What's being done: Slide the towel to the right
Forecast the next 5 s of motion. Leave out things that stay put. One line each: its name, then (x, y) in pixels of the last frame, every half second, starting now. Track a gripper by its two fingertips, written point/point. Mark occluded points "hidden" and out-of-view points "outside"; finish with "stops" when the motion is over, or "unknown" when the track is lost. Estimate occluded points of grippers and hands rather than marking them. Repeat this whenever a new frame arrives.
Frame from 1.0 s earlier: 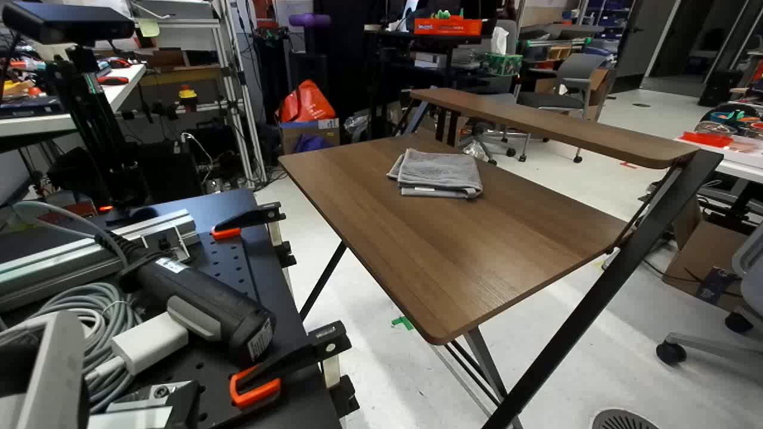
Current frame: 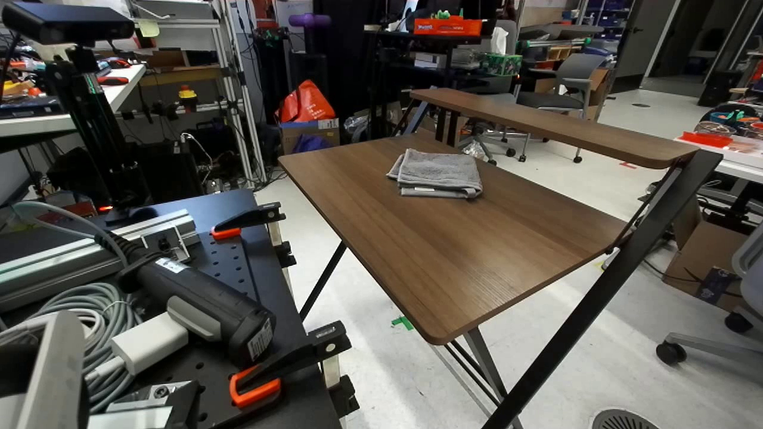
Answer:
folded gray towel: (436, 174) (436, 174) (436, 174) (436, 174) (436, 174) (436, 174) (439, 175) (451, 186) (469, 207) (488, 245) (492, 258)
gripper: outside (399, 54)/(364, 53) (440, 98)/(413, 89) (433, 127)/(414, 117) (433, 148)/(416, 138) (436, 168)/(419, 157) (441, 178)/(424, 166) (448, 187)/(431, 175) (466, 208)/(448, 194) (486, 249)/(467, 230) (493, 252)/(475, 231)

